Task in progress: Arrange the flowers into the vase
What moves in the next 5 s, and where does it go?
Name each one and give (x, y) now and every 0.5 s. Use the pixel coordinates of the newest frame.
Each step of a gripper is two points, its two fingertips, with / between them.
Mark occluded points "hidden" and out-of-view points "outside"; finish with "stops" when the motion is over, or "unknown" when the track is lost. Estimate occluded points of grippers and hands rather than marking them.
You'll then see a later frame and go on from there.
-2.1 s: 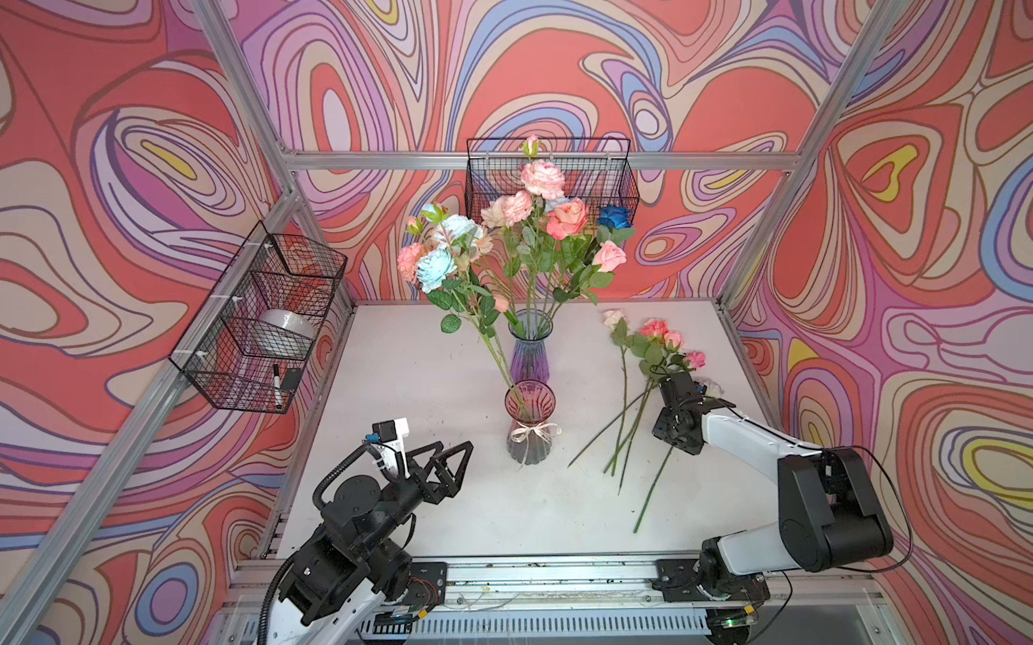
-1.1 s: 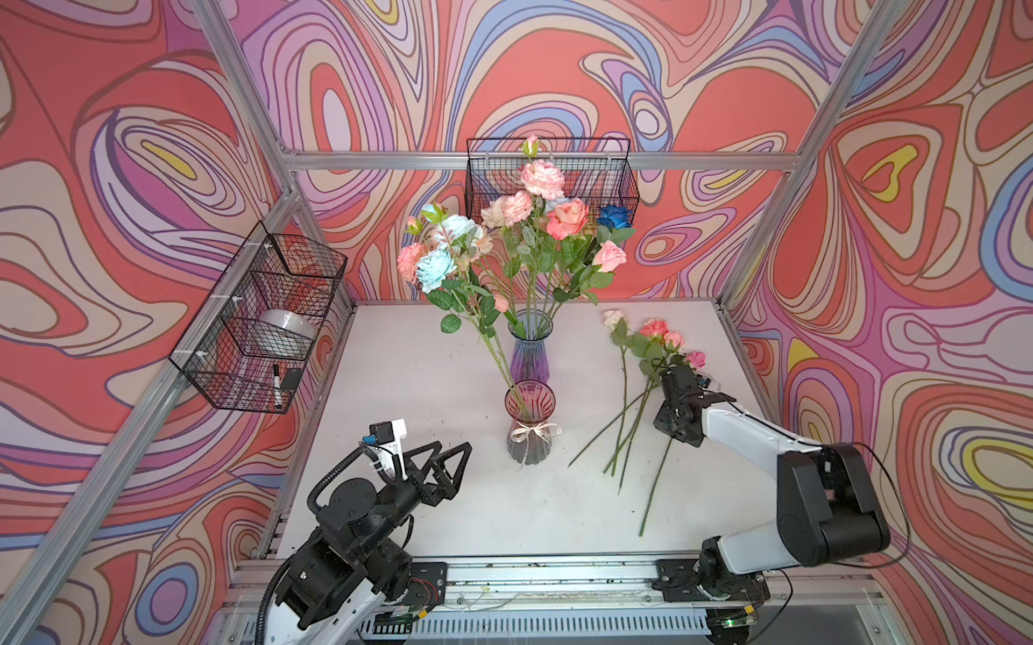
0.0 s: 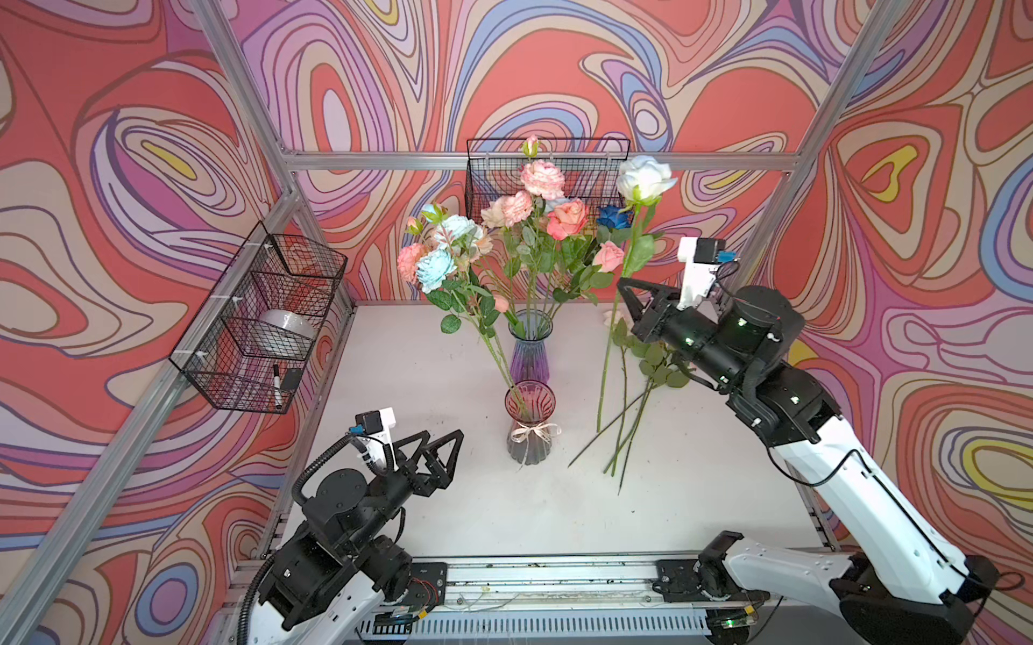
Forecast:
white rose: (623, 274) (573, 245) (537, 307) (525, 338) (526, 343) stops
hot pink rose: (642, 402) (642, 402) (642, 402) (642, 402) (642, 402) (642, 402) (642, 402) (642, 402) (644, 402) (651, 396) (667, 380)
robot's left gripper: (429, 432)/(461, 433) (430, 431)/(462, 431) (429, 431)/(462, 431) (395, 435)/(429, 433) (390, 438)/(426, 435) (407, 442)/(443, 439) stops
robot's right gripper: (620, 280)/(620, 280) (558, 262)/(558, 262) (521, 336)/(521, 336) (524, 369)/(526, 368) (540, 379)/(558, 372) (584, 388)/(604, 389) (633, 401)/(645, 410) (629, 395)/(638, 403) (634, 403)/(634, 403) (641, 392)/(641, 392) (661, 385)/(661, 385)

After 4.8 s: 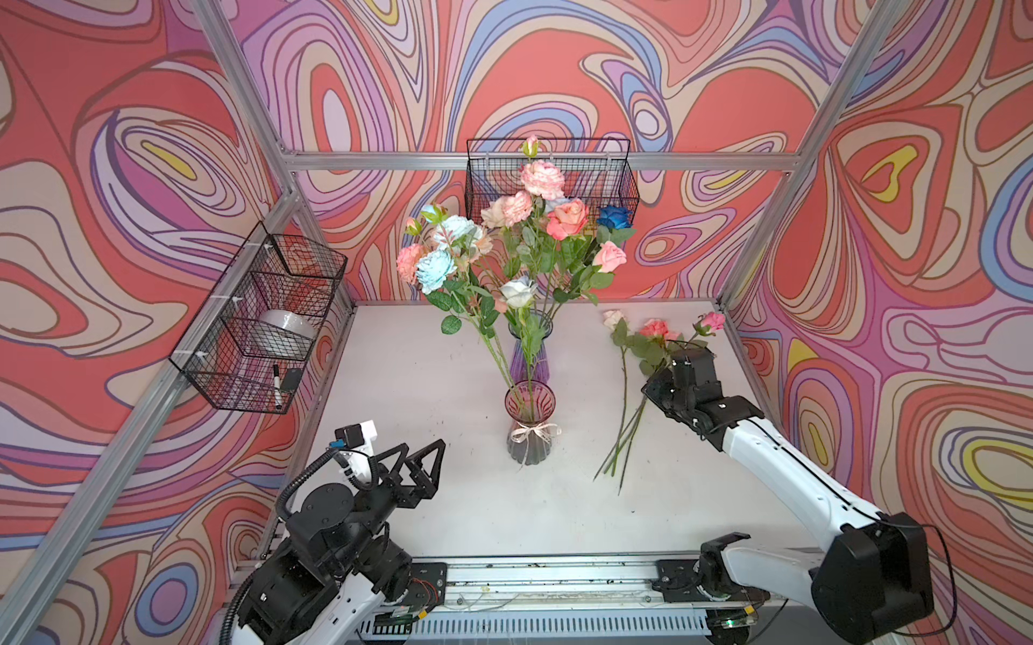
hot pink rose: (662, 384) (678, 373) (654, 334) (539, 355) (505, 342) (505, 339) (510, 312) (515, 285) (518, 338) stops
robot's left gripper: (409, 445)/(443, 442) (425, 442)/(459, 443) (469, 429)/(494, 445) (500, 422)/(514, 439) (508, 418)/(515, 427) (514, 410)/(514, 411) (508, 360)/(510, 361) (518, 326)/(519, 327) (524, 370)/(534, 375) (491, 373)/(520, 388) (464, 416)/(496, 430)
robot's right gripper: (652, 384)/(652, 384) (666, 383)/(666, 383) (643, 356)/(643, 356) (534, 382)/(534, 382) (498, 382)/(498, 382) (498, 381)/(499, 381) (588, 377)/(597, 368) (609, 381)/(619, 373) (604, 386)/(615, 378) (588, 394)/(609, 389) (622, 393)/(638, 399)

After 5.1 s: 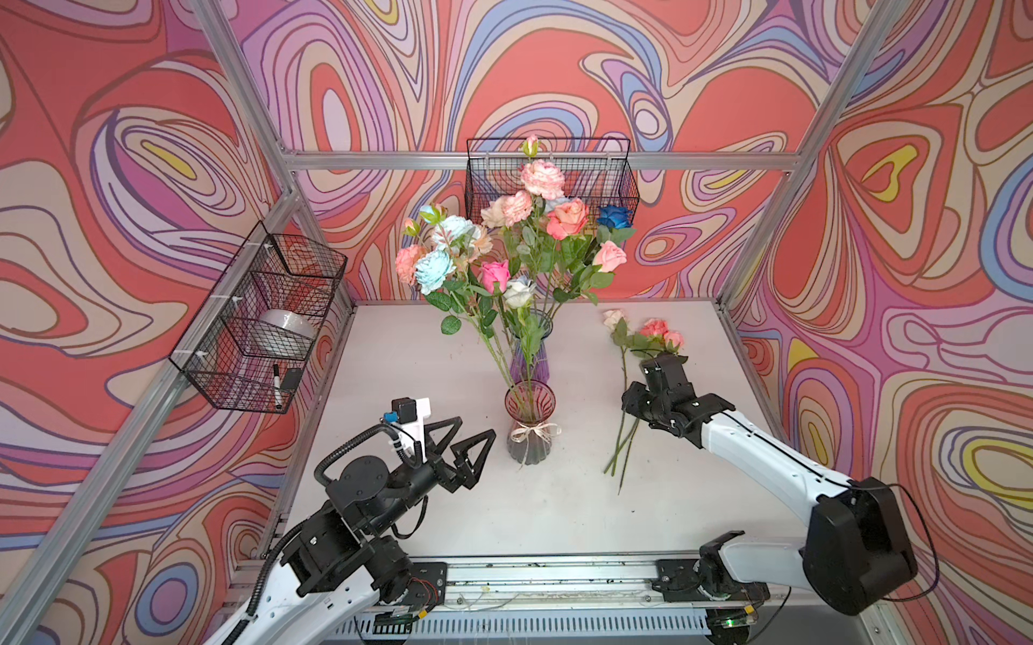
cream rose: (620, 382) (620, 382) (622, 383) (617, 380) (627, 374) (660, 366) (672, 323) (561, 283) (558, 231) (534, 303) (525, 326)
robot's left gripper: (462, 420)/(493, 433) (458, 432)/(488, 443) (451, 436)/(480, 447) stops
robot's right gripper: (625, 396)/(640, 403) (621, 381)/(633, 386) (623, 378)/(628, 379) (622, 378)/(622, 378) (629, 364)/(629, 364) (665, 372)/(665, 372) (676, 337)/(676, 337) (567, 310)/(567, 310) (558, 267)/(558, 267) (550, 327)/(550, 327) (544, 361)/(548, 360)

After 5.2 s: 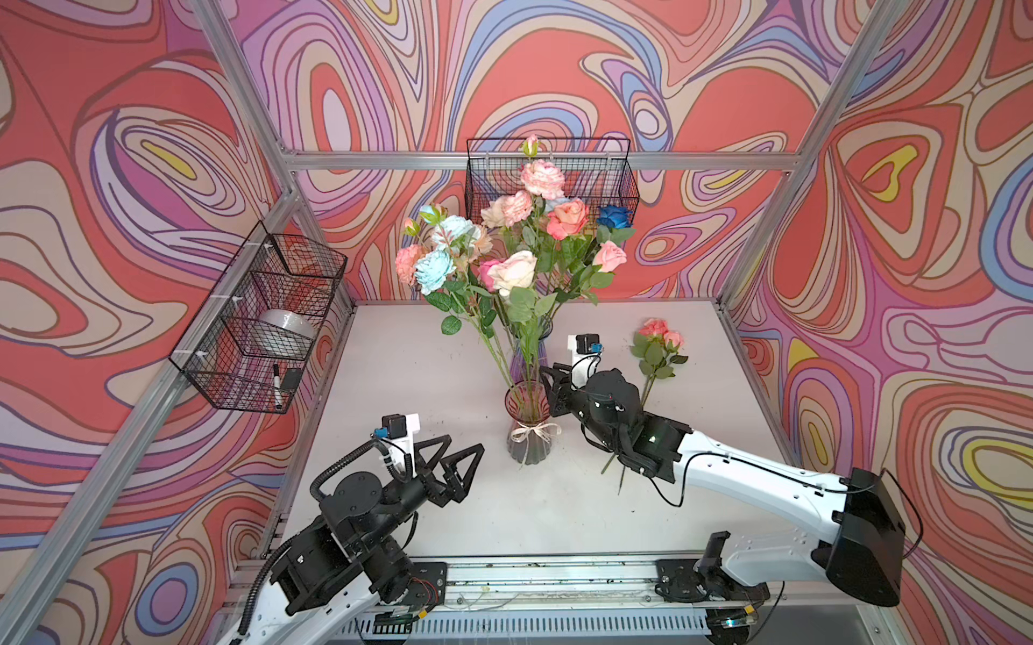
light pink rose: (649, 395) (649, 395) (649, 395) (649, 395) (649, 395) (650, 396) (652, 397) (656, 394) (657, 369) (660, 301) (613, 251)
robot's right gripper: (540, 368)/(552, 366) (572, 379)/(590, 379) (642, 381)/(652, 386) (647, 401)/(656, 407) (649, 386)/(655, 390) (650, 389)/(655, 392) (654, 388)/(654, 388) (664, 379)/(664, 379) (660, 363)/(660, 363) (662, 306)/(662, 306) (557, 296)/(557, 296)

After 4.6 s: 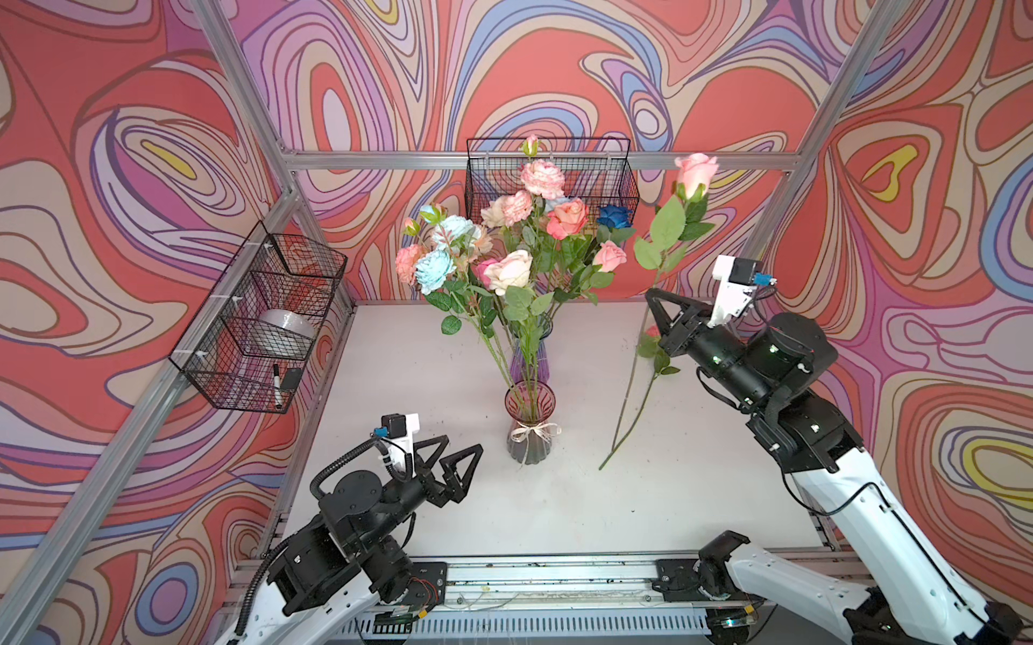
light pink rose: (662, 279) (595, 241) (553, 277) (548, 315) (552, 326) (553, 331) stops
robot's right gripper: (645, 291)/(645, 291) (552, 284)/(552, 284) (545, 288)/(545, 288) (551, 336)/(551, 336) (547, 358)/(547, 358) (550, 362)/(566, 361) (580, 404)/(601, 405) (633, 390)/(654, 402) (640, 382)/(655, 391) (647, 386)/(649, 387) (657, 398)/(657, 398)

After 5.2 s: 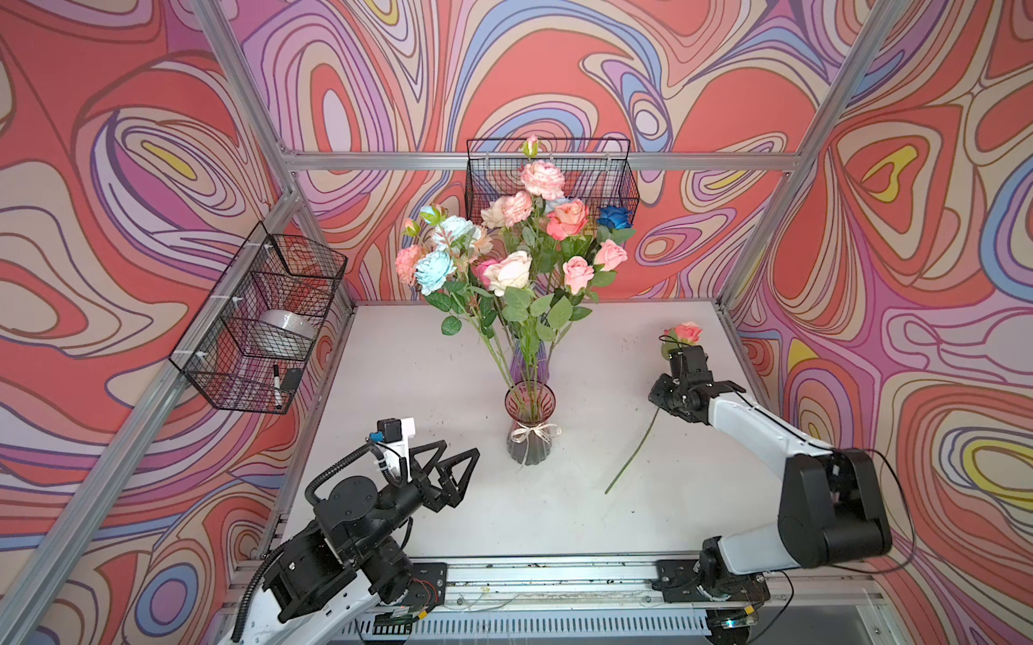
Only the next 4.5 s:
large coral rose: (662, 397) (667, 371) (625, 374) (528, 402) (506, 391) (499, 352) (496, 291) (518, 261) (533, 302) (533, 333)
robot's left gripper: (447, 443)/(478, 451) (459, 441)/(489, 452) (491, 437)/(515, 453) (512, 437)/(526, 451) (519, 444)/(522, 448) (516, 427)/(517, 428) (519, 352)/(520, 353) (508, 318)/(510, 319) (517, 362)/(519, 363) (522, 377)/(525, 379)
robot's right gripper: (663, 397)/(663, 397) (667, 373)/(667, 373) (620, 382)/(620, 382) (522, 432)/(522, 432) (505, 411)/(505, 411) (536, 407)/(542, 396) (596, 402)/(602, 392) stops

